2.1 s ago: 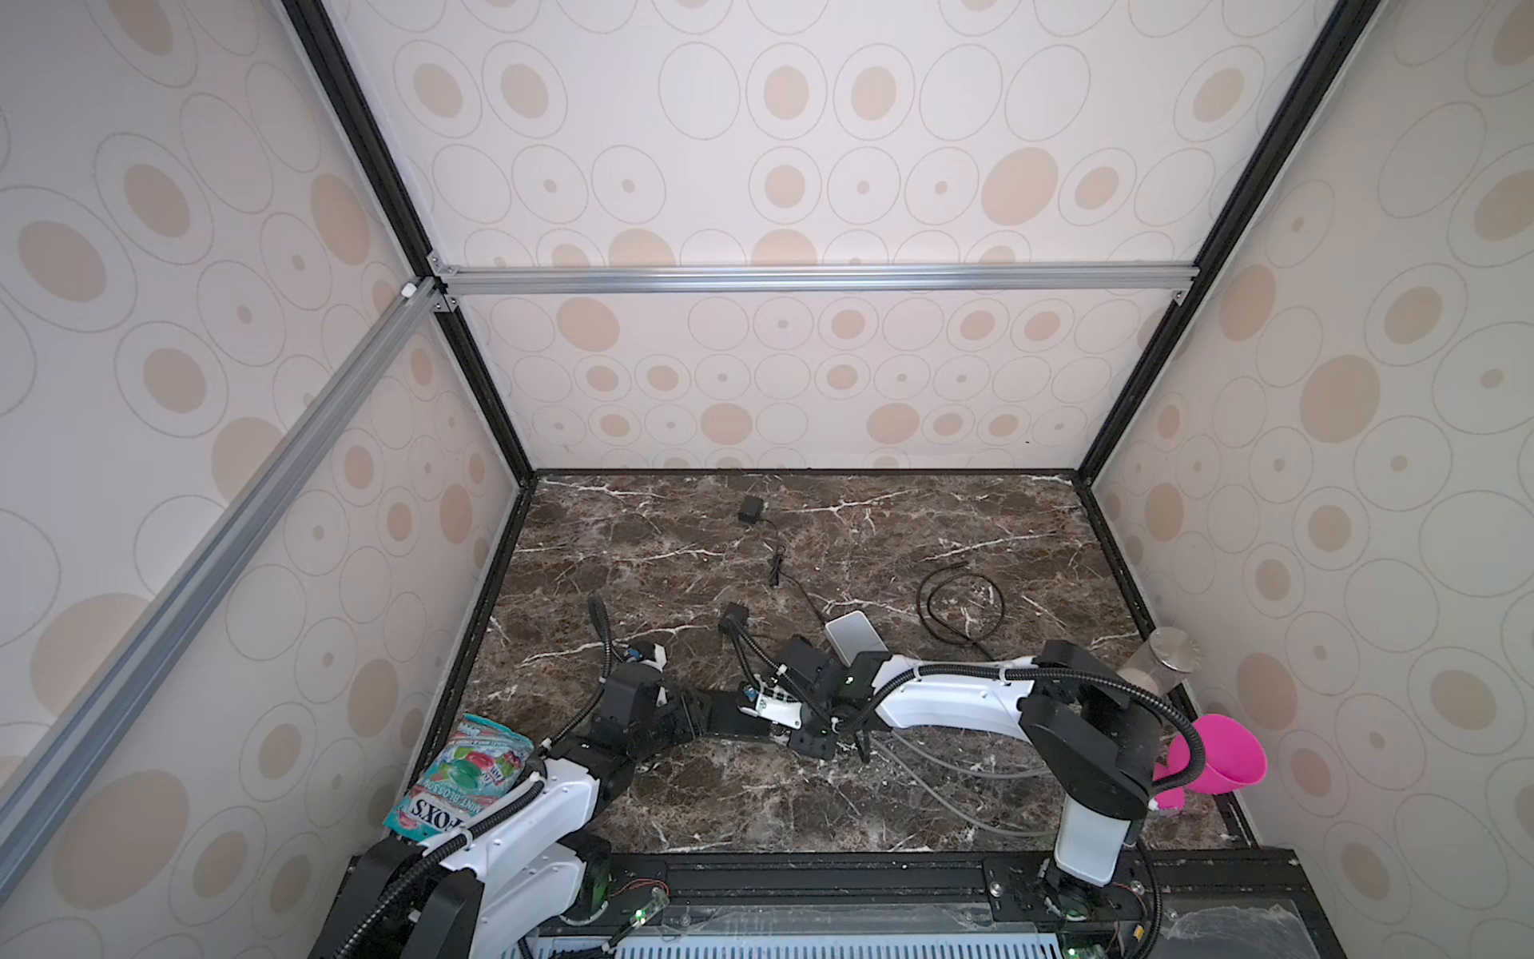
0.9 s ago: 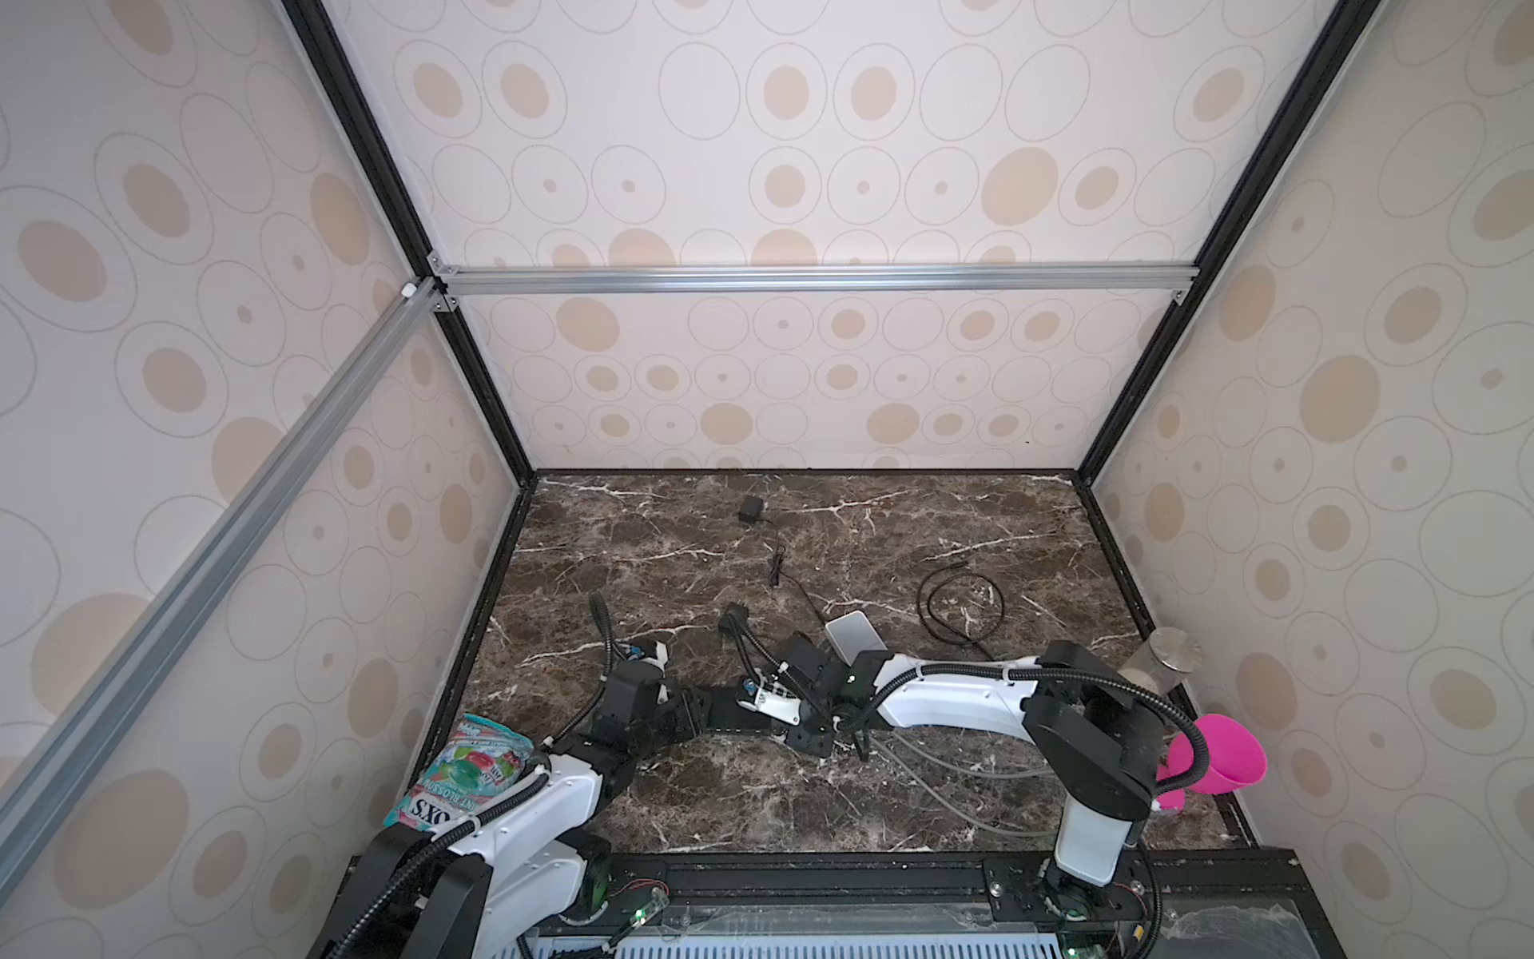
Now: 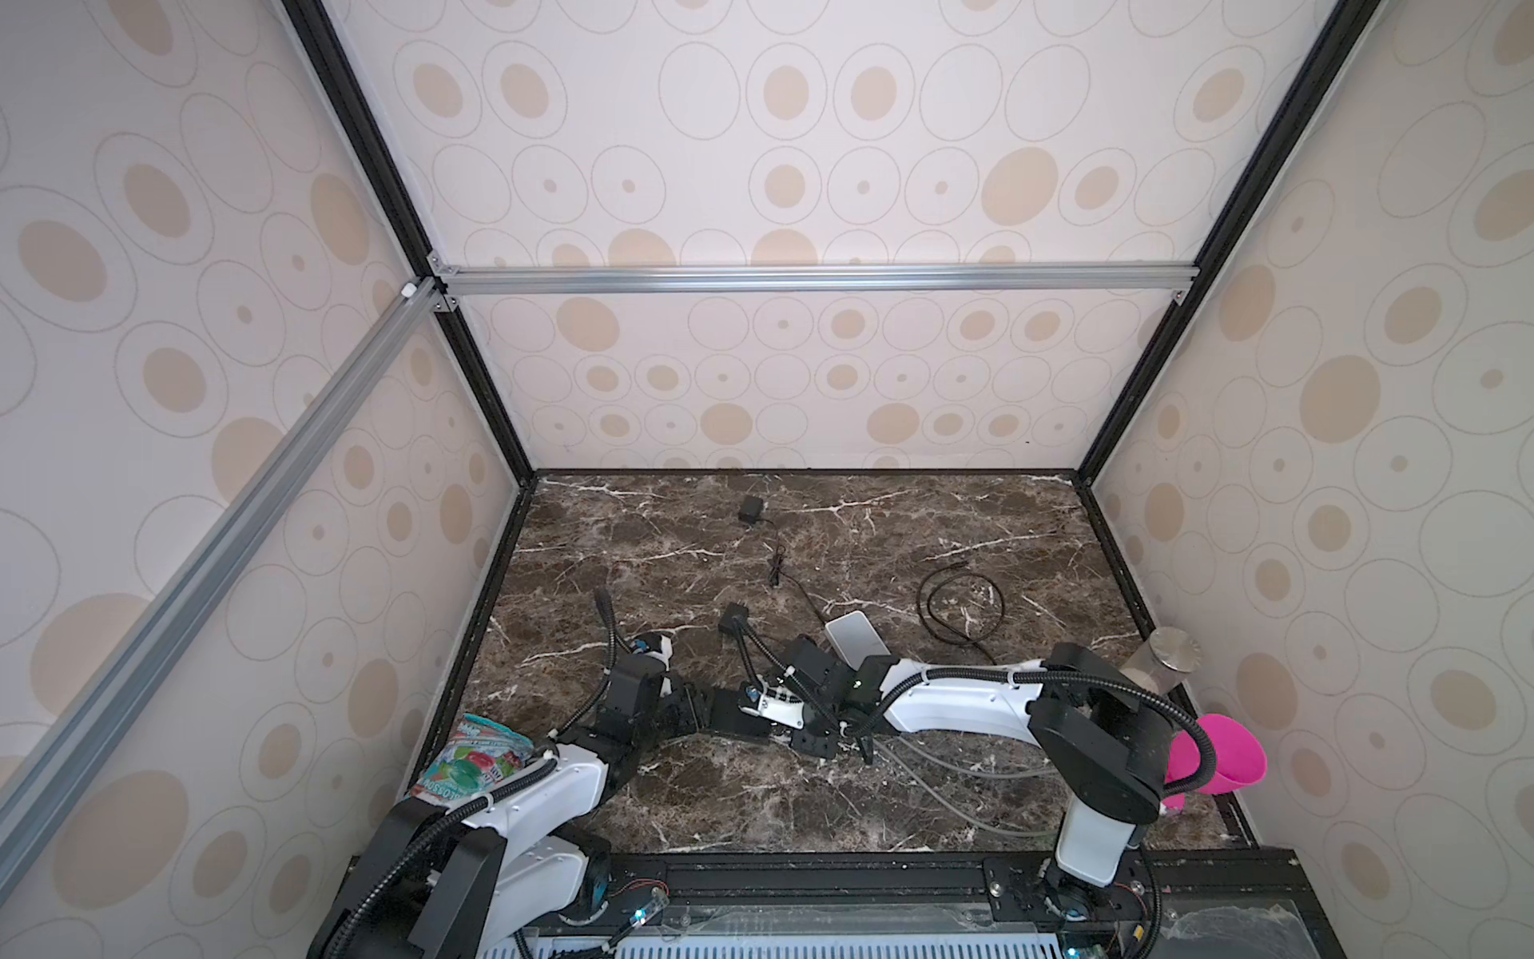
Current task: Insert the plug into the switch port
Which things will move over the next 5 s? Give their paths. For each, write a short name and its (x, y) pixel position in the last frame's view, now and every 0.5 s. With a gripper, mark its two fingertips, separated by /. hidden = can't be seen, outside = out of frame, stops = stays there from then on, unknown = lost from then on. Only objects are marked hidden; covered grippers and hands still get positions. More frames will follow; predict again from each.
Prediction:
black network switch: (726, 714) (726, 714) (726, 714) (726, 714) (727, 714) (730, 712) (736, 713) (748, 726) (752, 735) stops
robot's left gripper: (686, 702)/(712, 695) (687, 700)/(712, 693) (689, 698)/(713, 691) (690, 696)/(714, 689) (690, 696)/(715, 689) (690, 696)/(714, 689) (691, 695)/(717, 688) (711, 711)/(739, 708) (715, 718)/(744, 715) (713, 716)/(746, 712) (723, 621)/(762, 619)
robot's right gripper: (792, 726)/(792, 726) (791, 729)/(791, 729) (788, 736)/(788, 736) (787, 731)/(787, 731) (784, 732)/(784, 732) (782, 727)/(782, 727) (783, 725)/(783, 725) (793, 751)/(799, 727) (782, 728)/(795, 696) (803, 708)/(828, 689) (867, 735)/(895, 720)

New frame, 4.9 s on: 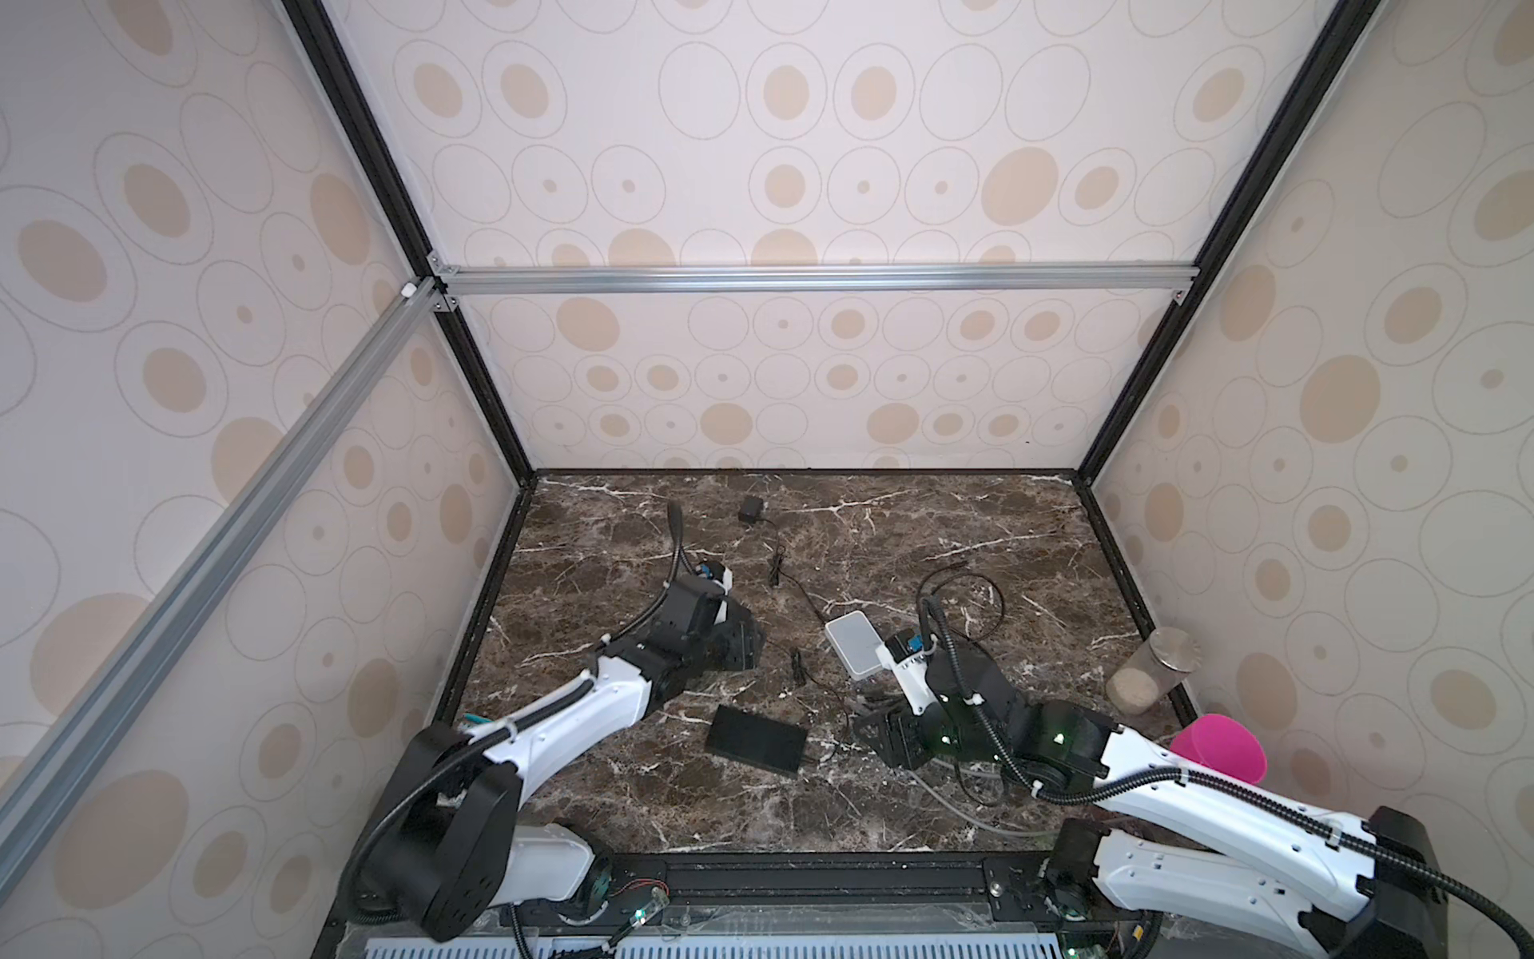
black network switch: (757, 738) (757, 738) (757, 738) (748, 719) (744, 709) (743, 707) (741, 705) (733, 693) stops
black power adapter: (733, 619) (733, 619) (729, 621) (642, 616) (630, 618) (628, 619) (628, 619) (628, 619) (628, 619) (628, 619) hidden
robot's left gripper: (723, 637)/(761, 635) (725, 608)/(757, 610) (721, 611)/(742, 613) (631, 602)/(653, 599) (613, 596)/(655, 585) (670, 684)/(709, 674) (681, 690)/(716, 680) (690, 691)/(725, 683) (692, 693)/(727, 686) (704, 630)/(743, 648) (699, 637)/(738, 667)
robot's right gripper: (856, 727)/(883, 711) (883, 745)/(913, 730) (880, 753)/(910, 735) (876, 755)/(906, 736) (873, 759)/(902, 740) (820, 748)/(847, 741) (756, 713)/(781, 722) (745, 682)/(767, 693) (799, 666)/(820, 671) (873, 730)/(894, 716) (868, 750)/(884, 730)

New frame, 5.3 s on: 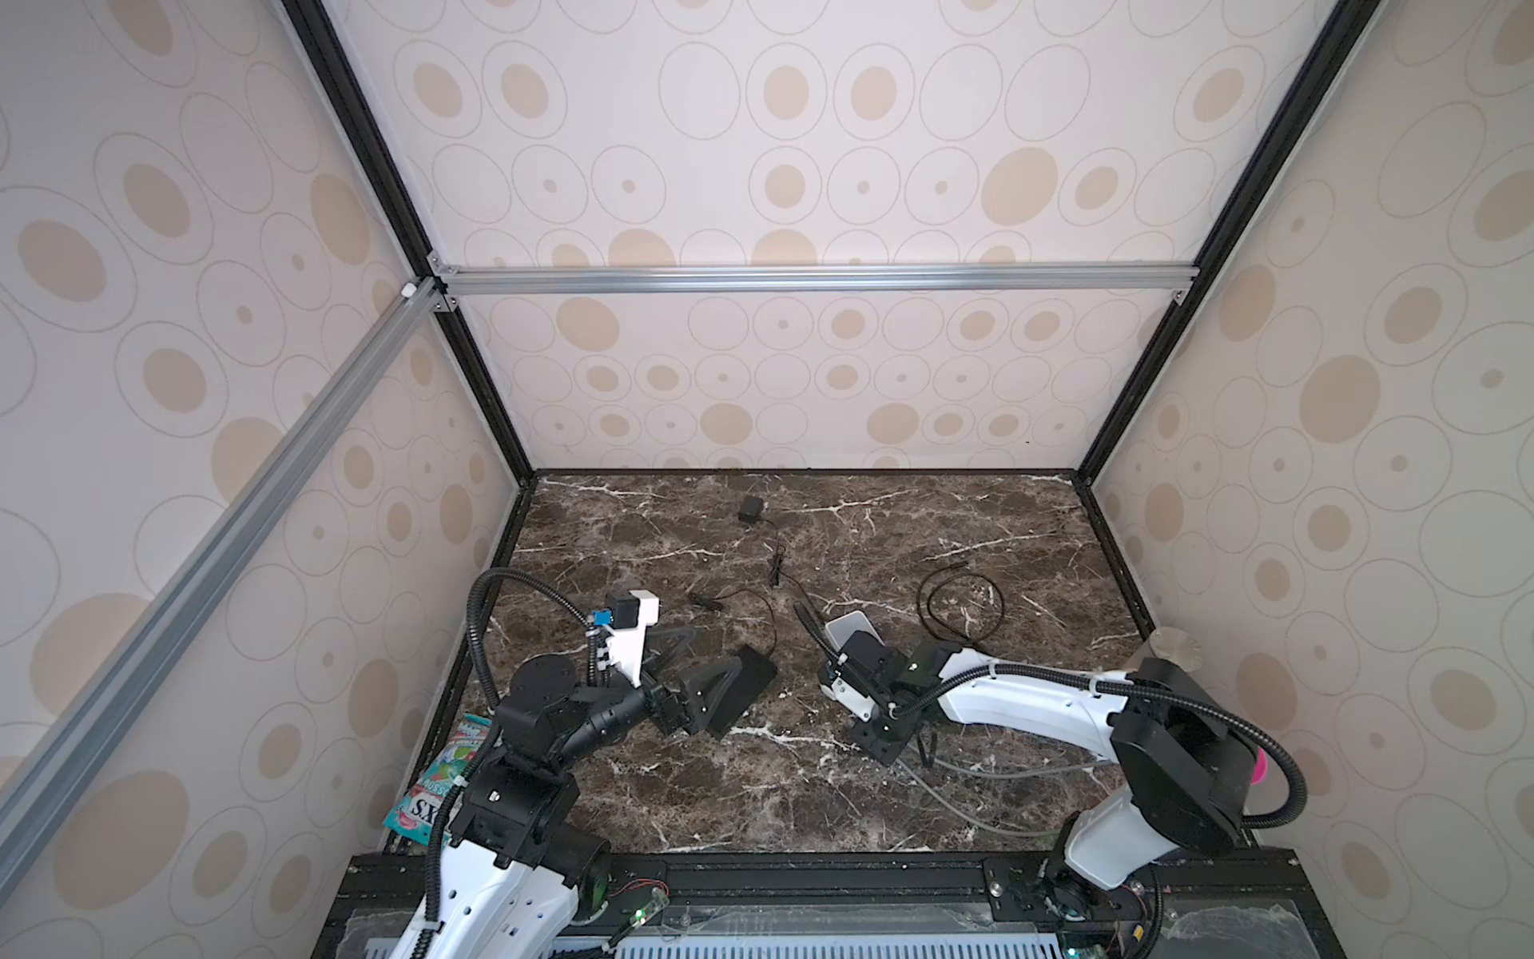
grey ethernet cable with plug: (971, 818) (971, 818) (946, 823) (940, 825) (936, 825) (935, 825) (935, 826) (937, 825) (950, 817) (964, 808) (965, 822)
robot's left gripper: (698, 638)/(738, 668) (697, 639)/(737, 669) (697, 638)/(737, 668) (686, 636)/(729, 664) (684, 636)/(727, 662) (683, 636)/(727, 662) (684, 636)/(727, 662) (684, 636)/(728, 661) (680, 635)/(727, 650) (671, 683)/(718, 672) (693, 689)/(733, 679)
robot's right gripper: (867, 749)/(881, 731) (858, 742)/(863, 735) (794, 746)/(799, 737) (803, 763)/(815, 746) (794, 761)/(804, 745) (785, 753)/(792, 742) (789, 755)/(798, 743) (793, 750)/(795, 747) (813, 719)/(815, 716) (826, 727)/(827, 723) (834, 744)/(836, 741)

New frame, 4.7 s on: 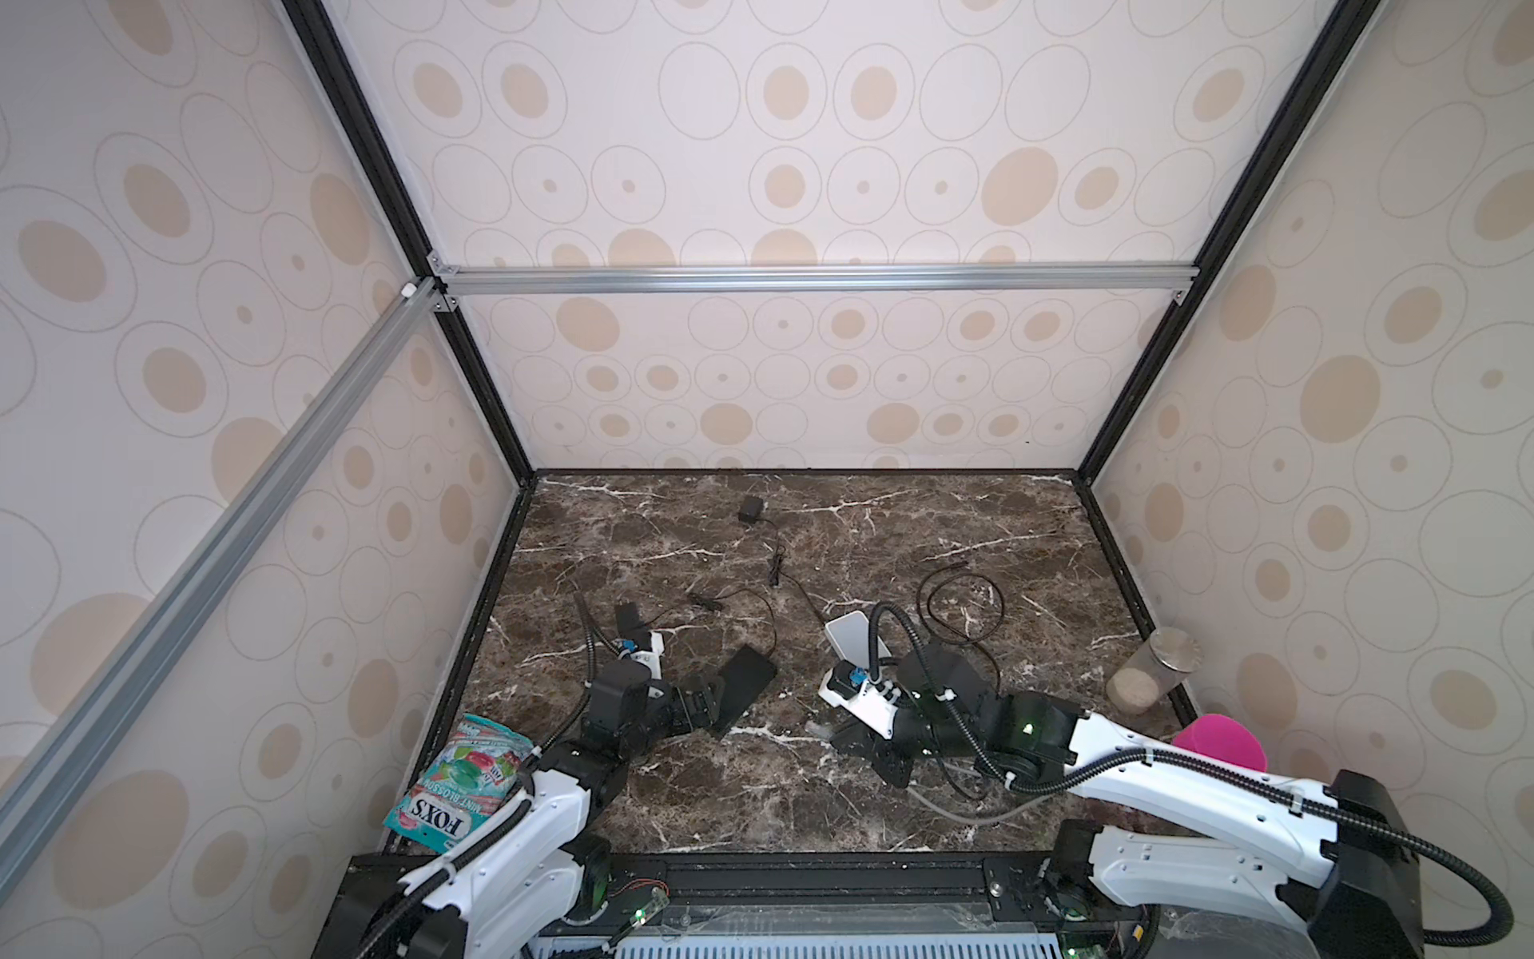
grey ethernet cable with plug: (968, 818) (964, 825) (949, 820) (937, 820) (926, 816) stops
robot's left gripper: (673, 696)/(720, 682) (704, 676)/(741, 671) (727, 677)/(759, 680) (728, 683)/(758, 688) stops
robot's right gripper: (834, 740)/(835, 736) (832, 746)/(833, 743) (819, 748)/(820, 746) (807, 745)/(808, 743) (775, 743)/(777, 740) stops

